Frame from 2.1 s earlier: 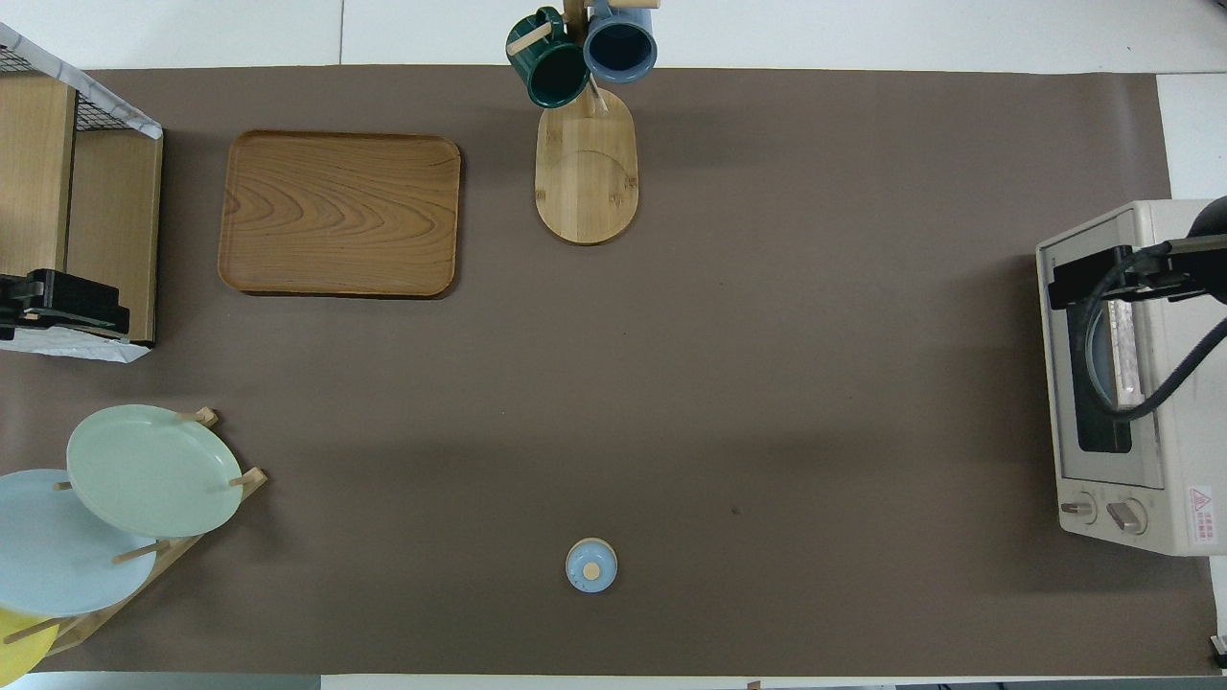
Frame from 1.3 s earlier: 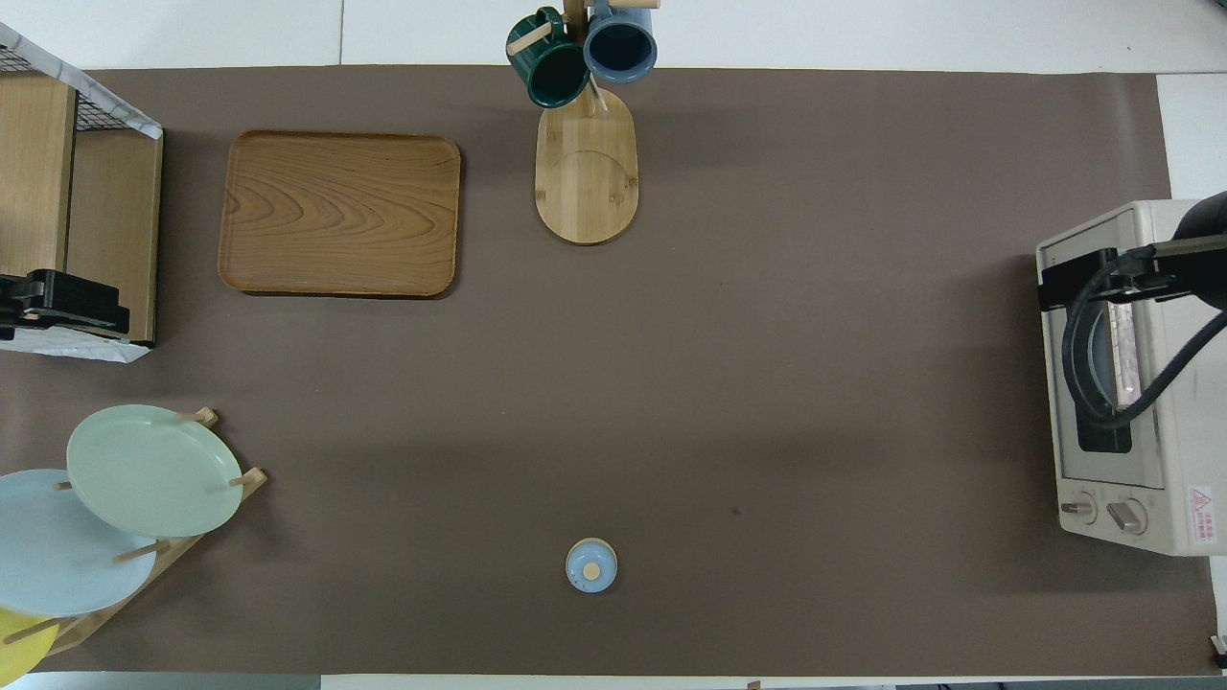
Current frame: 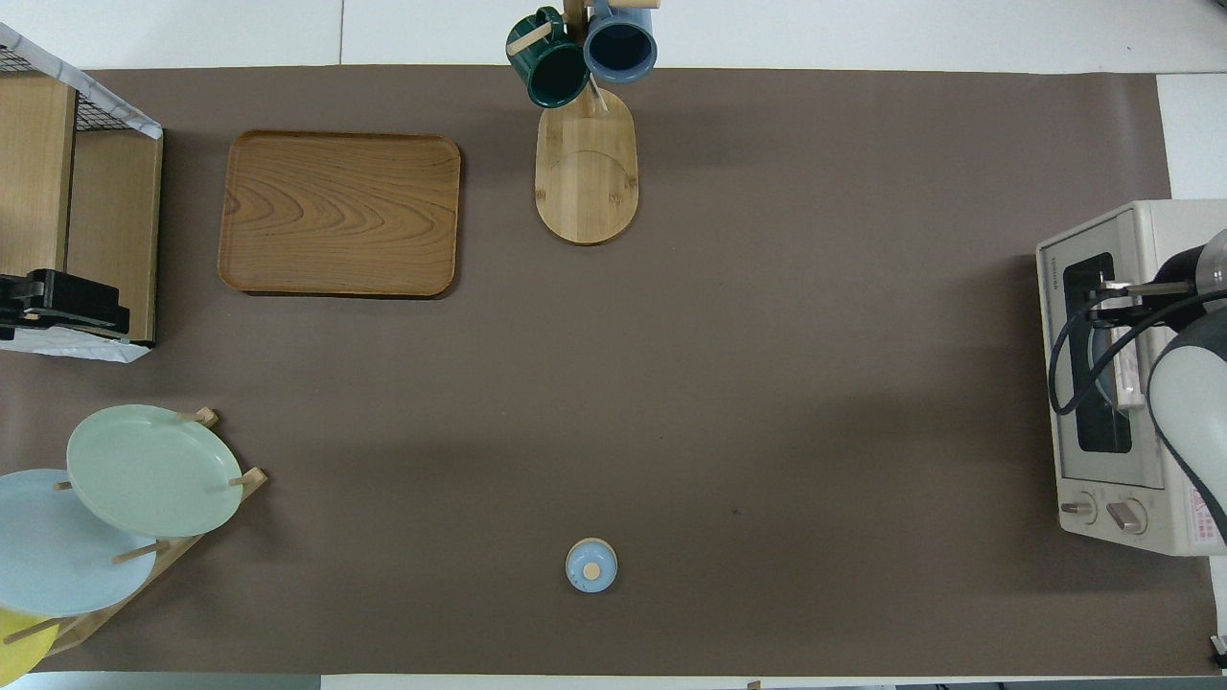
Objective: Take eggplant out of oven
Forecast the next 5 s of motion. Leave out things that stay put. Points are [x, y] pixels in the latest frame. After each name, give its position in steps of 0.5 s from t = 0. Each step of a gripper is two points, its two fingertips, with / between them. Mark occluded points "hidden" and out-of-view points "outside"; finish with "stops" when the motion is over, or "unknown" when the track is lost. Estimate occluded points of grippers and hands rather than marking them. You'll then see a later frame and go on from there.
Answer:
toaster oven door: [1099, 353] [1099, 353] [1096, 353] [1093, 353] [1072, 353] [1047, 355] [1021, 359] [1002, 360] stops
robot's right gripper: [1101, 318]/[1100, 318] [1119, 324]/[1118, 324] [1112, 330]/[1111, 330] [1095, 331]/[1094, 331] [1052, 328]/[1051, 328] [1012, 329]/[1011, 329] [956, 321]/[955, 321] [919, 327]/[918, 327] [890, 329]/[889, 329] [885, 321]/[874, 323] [980, 329]/[939, 333]

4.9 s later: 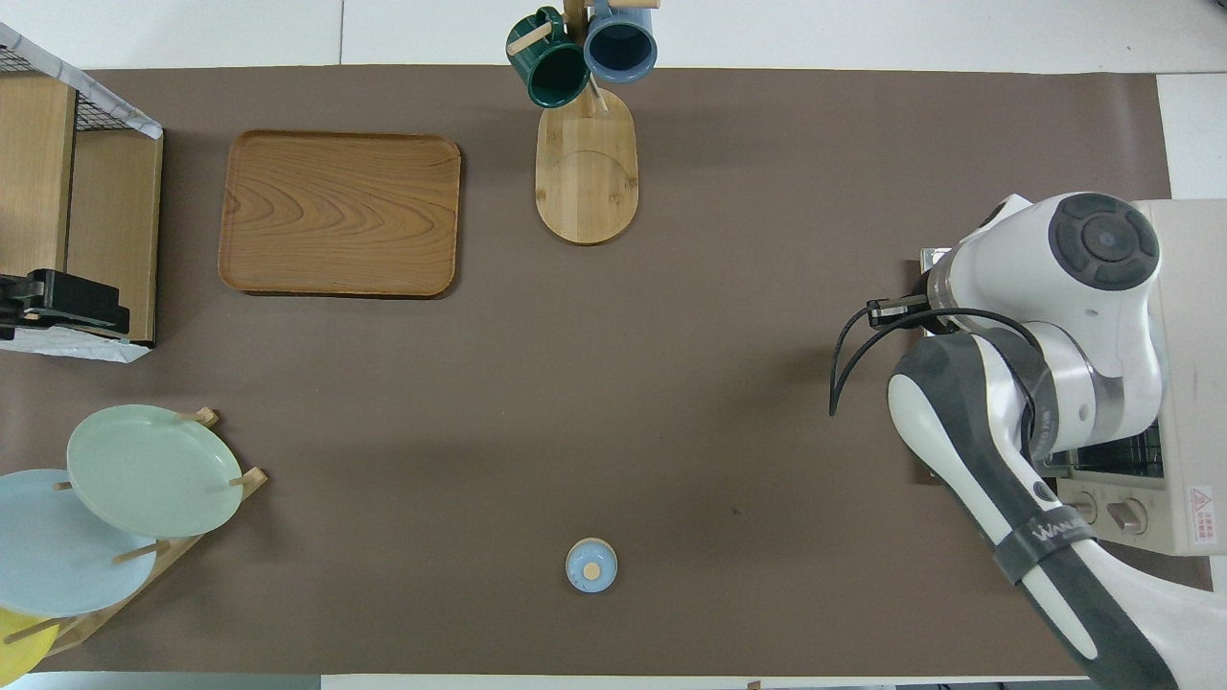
light blue plate: hidden hidden hidden [1078, 353] [1076, 349] [1071, 341] [1032, 343] [968, 381] [761, 408] [617, 402] [598, 389]
dark purple eggplant: hidden hidden hidden hidden hidden [1074, 341] hidden hidden [654, 404] [628, 393] [607, 382]
robot's left gripper: [104, 316]/outside [105, 316]/outside [105, 316]/outside [103, 316]/outside [91, 324]/outside [89, 326]/outside [93, 328]/outside [93, 331]/outside [83, 332]/outside [72, 332]/outside [74, 342]/outside
robot's right gripper: [954, 327]/[913, 331] [1018, 337]/[982, 342] [1014, 344]/[986, 347] [1010, 351]/[983, 354] [1012, 358]/[996, 360] [1012, 356]/[1009, 357] [940, 345]/[938, 345] [794, 363]/[792, 363] [622, 404]/[620, 404] [536, 401]/[534, 401] [526, 395]/[524, 395]

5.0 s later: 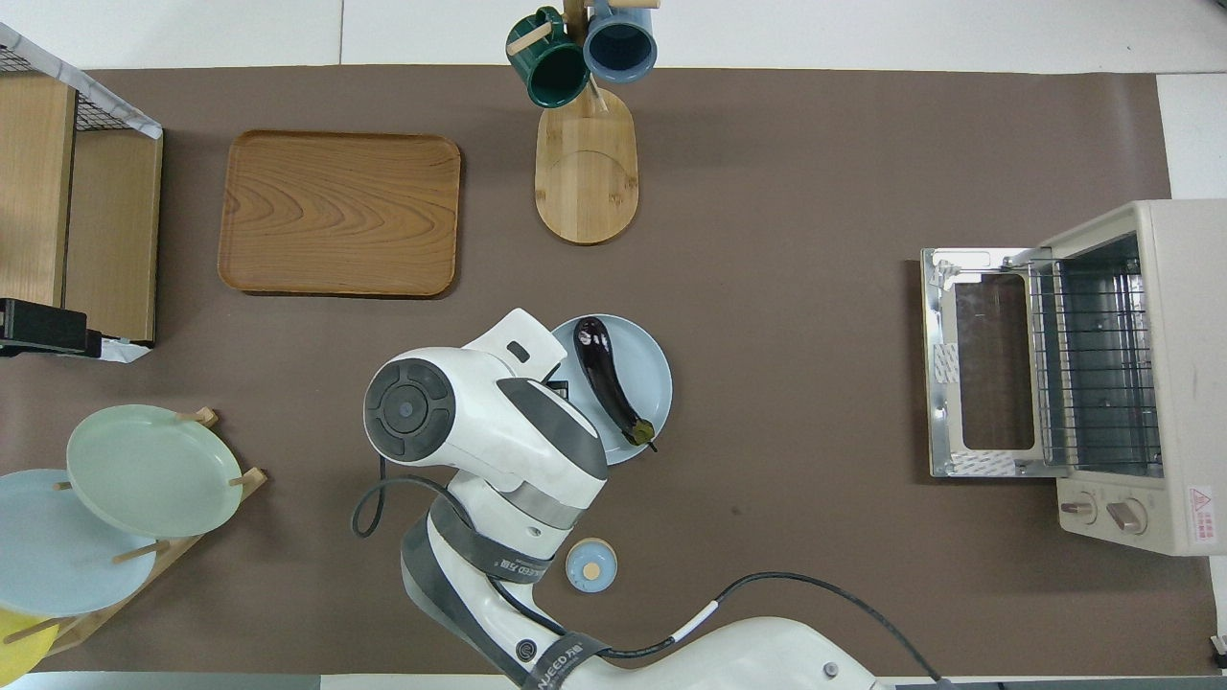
toaster oven door: [993, 362] [993, 362] [993, 362] [993, 362] [993, 362] [993, 362] [993, 362] [993, 362] [996, 362] [1019, 359] [1046, 355]
dark purple eggplant: [608, 381] [600, 387] [600, 387] [600, 387] [600, 387] [600, 387] [600, 387] [600, 387] [600, 387] [607, 378] [538, 338]
robot's left gripper: [74, 341]/outside [79, 342]/outside [115, 335]/[7, 351] [256, 325]/[159, 352] [449, 331]/[371, 366] [587, 327]/[526, 362] [621, 330]/[563, 361] [615, 348]/[555, 378] [613, 357]/[570, 379] [607, 359]/[580, 373] [549, 318]/[520, 333]
robot's right gripper: [526, 395]/[524, 395] [516, 386]/[503, 386] [559, 373]/[524, 372] [742, 347]/[707, 346] [855, 360]/[855, 360] [897, 368]/[896, 368] [903, 378]/[902, 378] [914, 379]/[913, 379] [926, 375]/[926, 375] [966, 360]/[965, 360] [1015, 353]/[1014, 354]

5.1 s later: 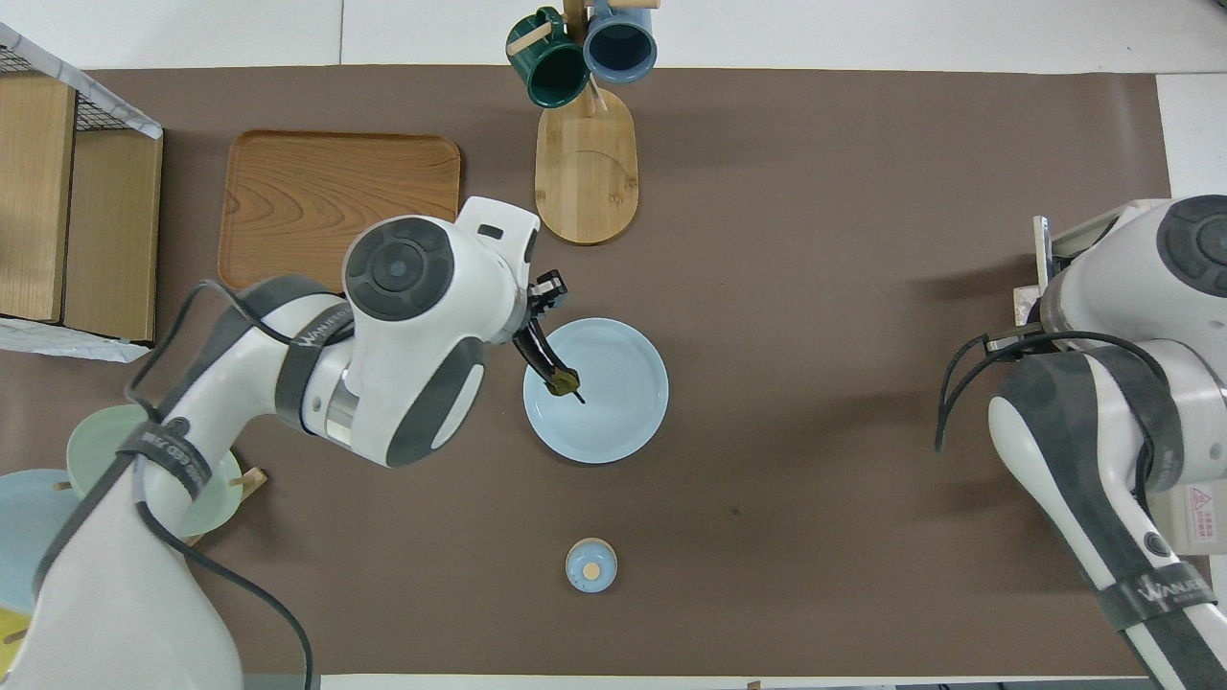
toaster oven door: [1049, 355] [1080, 353] [1091, 353] stops
dark purple eggplant: [531, 333] [400, 249] [278, 214] [296, 178] [336, 199] [344, 209] stops
robot's left gripper: [534, 308]/[504, 324] [355, 211]/[324, 224] [272, 169]/[241, 178] [308, 159]/[279, 165] [345, 186]/[317, 190] [354, 193]/[313, 198] [346, 177]/[281, 186] [218, 163]/[139, 180] [87, 207]/outside [94, 295]/outside [120, 308]/[13, 321]
robot's right gripper: [1024, 353]/[1023, 353] [1084, 349]/[1083, 350] [1105, 349]/[1104, 349] [1110, 348]/[1110, 348] [1067, 333]/[1065, 333] [992, 316]/[960, 323] [1096, 312]/[996, 328] [1180, 320]/[1073, 326] [1192, 315]/[1083, 321] [1179, 305]/[1073, 308] [1177, 305]/[1071, 308]

